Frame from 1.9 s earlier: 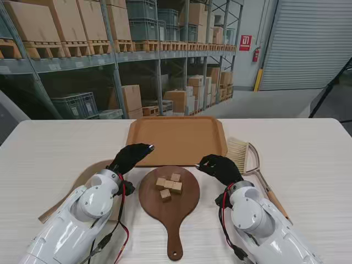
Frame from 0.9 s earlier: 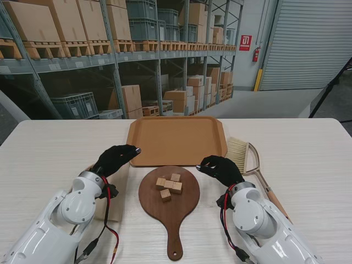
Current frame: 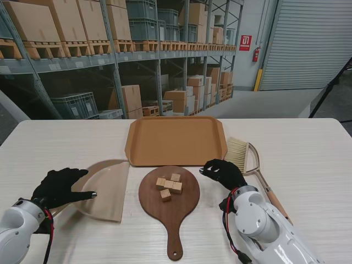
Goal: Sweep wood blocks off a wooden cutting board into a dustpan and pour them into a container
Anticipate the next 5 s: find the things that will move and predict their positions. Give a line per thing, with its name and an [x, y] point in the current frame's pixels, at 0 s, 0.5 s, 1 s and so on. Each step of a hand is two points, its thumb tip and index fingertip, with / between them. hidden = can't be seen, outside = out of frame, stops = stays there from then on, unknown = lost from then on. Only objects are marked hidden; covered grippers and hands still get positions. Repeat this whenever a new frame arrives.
beige dustpan: [99, 191] [99, 191] [98, 190] [97, 189] [96, 188] [95, 185] [93, 184] [91, 183] [94, 188] [103, 199] [108, 201]
left robot hand: [96, 194]/[88, 172] [76, 219]/[67, 193] [71, 223]/[61, 200] [70, 221]/[59, 201] [71, 213]/[58, 201] [71, 206]/[57, 200] [68, 203]/[54, 198] [65, 203]/[50, 198] [68, 210]/[52, 203] [76, 219]/[61, 212] [81, 221]/[67, 214]

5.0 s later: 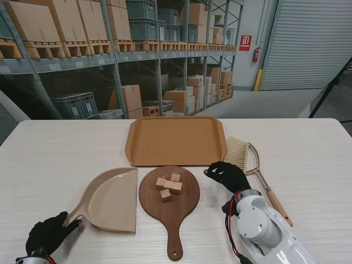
right robot hand: [205, 172]/[209, 169] [222, 169]/[229, 163] [246, 180]/[255, 169] [258, 192]/[270, 179] [265, 202]/[274, 187] [273, 205]/[277, 188] [278, 205]/[282, 190] [277, 199]/[283, 186] [273, 198]/[280, 187] [273, 200]/[279, 189] [274, 201]/[278, 188]

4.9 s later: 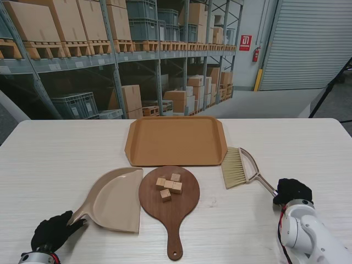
hand brush with wooden handle: [254, 178] [254, 178] [254, 178] [253, 179] [253, 179] [254, 180] [255, 181] [256, 179] [258, 174] [254, 168] [241, 177]
right robot hand: [274, 201]/[278, 188] [272, 202]/[276, 187] [272, 201]/[276, 187] [270, 202]/[276, 187] [270, 202]/[276, 188] [270, 203]/[276, 189] [274, 204]/[278, 190] [276, 201]/[281, 188] [281, 195]/[285, 182] [279, 191]/[282, 176] [269, 197]/[271, 183]

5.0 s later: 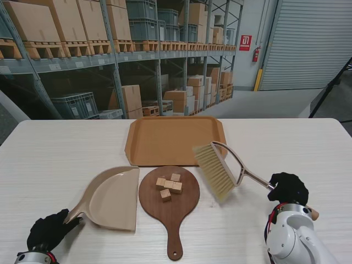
hand brush with wooden handle: [241, 177] [234, 177] [230, 179] [231, 173] [233, 170] [231, 172] [222, 181] [215, 187] [209, 189] [201, 189] [205, 190]
small wooden cube: [161, 183] [161, 183] [161, 183] [161, 183] [161, 183] [161, 183] [161, 183] [159, 183] [156, 182] [151, 181] [150, 181]
small wooden cube: [169, 186] [169, 186] [169, 186] [169, 186] [169, 186] [169, 186] [169, 186] [167, 186] [163, 186] [157, 187] [155, 188]
small wooden cube: [177, 188] [177, 188] [177, 188] [177, 188] [177, 188] [177, 188] [177, 188] [176, 188] [171, 190] [164, 192] [162, 193]
small wooden cube: [175, 178] [175, 178] [175, 178] [175, 178] [175, 178] [175, 178] [175, 178] [175, 179] [171, 179] [162, 180] [159, 180]
small wooden cube: [166, 195] [166, 195] [166, 195] [166, 195] [166, 195] [166, 195] [166, 195] [166, 195] [164, 196] [159, 199] [158, 200]
right robot hand: [269, 197]/[271, 183] [261, 197]/[264, 182] [258, 198]/[259, 183] [255, 193]/[259, 180] [253, 188]/[259, 178] [249, 187]/[258, 180] [239, 196]/[248, 189] [231, 203]/[240, 196] [224, 206]/[233, 198] [215, 206]/[226, 198] [221, 207]/[230, 200]

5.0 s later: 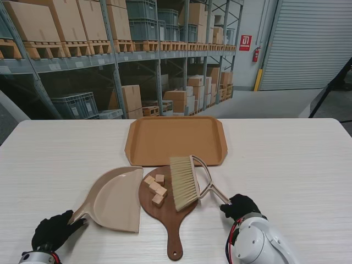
hand brush with wooden handle: [205, 190] [198, 198] [185, 201] [171, 204] [171, 202] [205, 185] [241, 175] [265, 174] [266, 180] stops
small wooden cube: [150, 181] [146, 181] [134, 185] [121, 189] [115, 189] stops
small wooden cube: [155, 188] [152, 188] [142, 188] [129, 192] [122, 196] stops
small wooden cube: [162, 193] [158, 193] [145, 196] [129, 201] [121, 204] stops
small wooden cube: [159, 180] [157, 179] [143, 180] [128, 181] [120, 181] stops
small wooden cube: [158, 200] [155, 202] [145, 207] [131, 212] [123, 213] stops
right robot hand: [221, 207]/[230, 200] [214, 215]/[224, 207] [202, 217]/[212, 209] [191, 218]/[200, 209] [190, 216]/[200, 207] [220, 200]/[230, 193] [255, 193]/[265, 186] [277, 193]/[288, 186] [277, 200]/[288, 193] [277, 202]/[288, 195] [275, 203]/[287, 196]

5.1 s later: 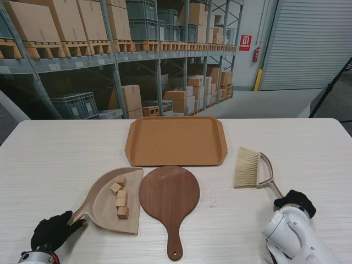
beige dustpan: [111, 201] [111, 201] [111, 201] [111, 201] [110, 202] [108, 202] [103, 201] [98, 201] [97, 197] [98, 185] [107, 167]
small wooden cube: [115, 189] [115, 189] [115, 189] [115, 189] [114, 189] [112, 189] [107, 190] [102, 189] [101, 186] [103, 174] [112, 156]
small wooden cube: [122, 196] [122, 196] [122, 196] [122, 196] [121, 196] [118, 196] [113, 196] [109, 195] [108, 192] [109, 180] [118, 162]
small wooden cube: [121, 204] [121, 204] [121, 204] [121, 204] [120, 204] [118, 204] [113, 204] [109, 203] [108, 200] [109, 188] [117, 170]
small wooden cube: [120, 181] [120, 181] [120, 181] [120, 181] [120, 181] [117, 182] [111, 182] [107, 180] [106, 177] [108, 165] [117, 149]
small wooden cube: [123, 213] [123, 213] [123, 213] [123, 213] [122, 213] [119, 213] [115, 212] [111, 212] [111, 209] [111, 197] [118, 178]
left robot hand: [85, 221]/[72, 213] [85, 221]/[72, 213] [85, 221]/[72, 213] [85, 221]/[72, 213] [84, 221]/[70, 213] [82, 222]/[68, 213] [76, 222]/[62, 214] [73, 221]/[57, 214] [71, 219]/[55, 212] [72, 205]/[56, 198] [82, 184]/[67, 177]
right robot hand: [275, 202]/[287, 195] [273, 197]/[287, 190] [274, 199]/[289, 189] [258, 187]/[269, 179] [234, 169]/[242, 161] [218, 163]/[226, 154] [214, 168]/[221, 159] [211, 170]/[219, 162] [211, 171]/[218, 163] [207, 174]/[213, 166] [200, 178]/[205, 170]

